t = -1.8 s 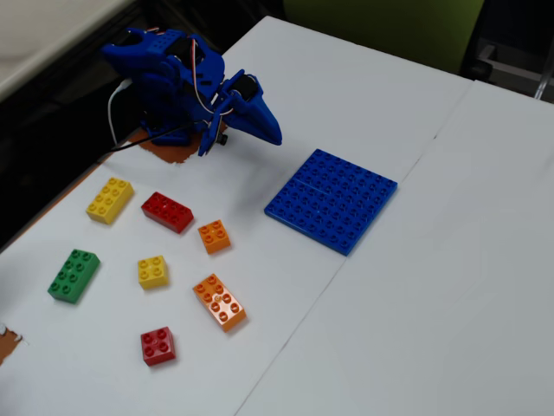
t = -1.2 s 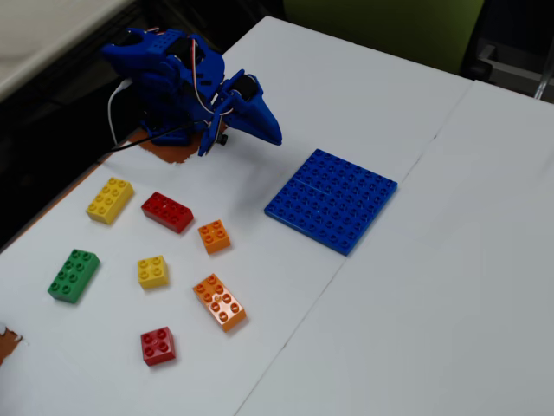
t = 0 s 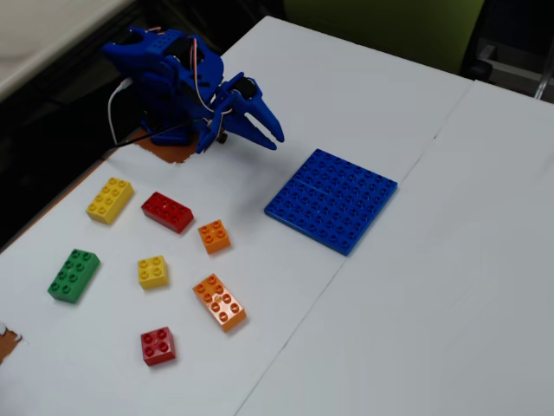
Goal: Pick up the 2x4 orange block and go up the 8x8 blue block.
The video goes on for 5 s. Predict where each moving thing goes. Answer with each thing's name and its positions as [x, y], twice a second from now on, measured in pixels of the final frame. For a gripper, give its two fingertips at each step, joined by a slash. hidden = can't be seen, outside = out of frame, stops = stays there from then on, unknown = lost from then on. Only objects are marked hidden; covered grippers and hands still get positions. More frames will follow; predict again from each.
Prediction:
orange 2x4 block: [219, 302] [219, 302] [219, 302] [219, 302] [219, 302] [219, 302] [219, 302] [216, 305] [214, 303] [205, 280] [217, 229]
gripper: [275, 157]/[280, 153] [244, 148]/[252, 144] [212, 166]/[223, 164] [180, 224]/[194, 220] [179, 286]/[194, 279] [193, 305]/[225, 288] [202, 316]/[239, 296] [204, 319]/[235, 302] [205, 318]/[225, 307] [194, 295]/[216, 285] [199, 247]/[222, 237]

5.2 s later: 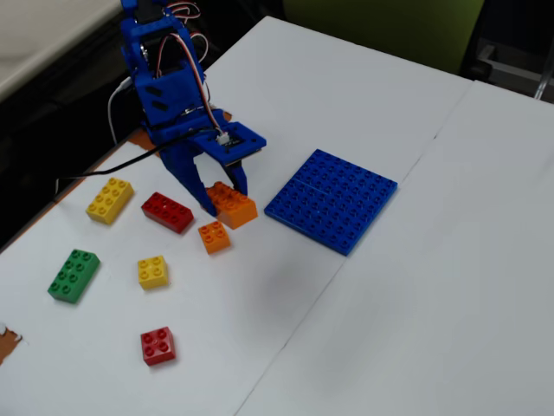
orange 2x4 block: [229, 205] [271, 146] [290, 149] [310, 151] [325, 153] stops
gripper: [217, 220]/[239, 210] [264, 160]/[283, 148] [297, 141]/[312, 128] [315, 161]/[329, 147] [320, 165]/[334, 152] stops

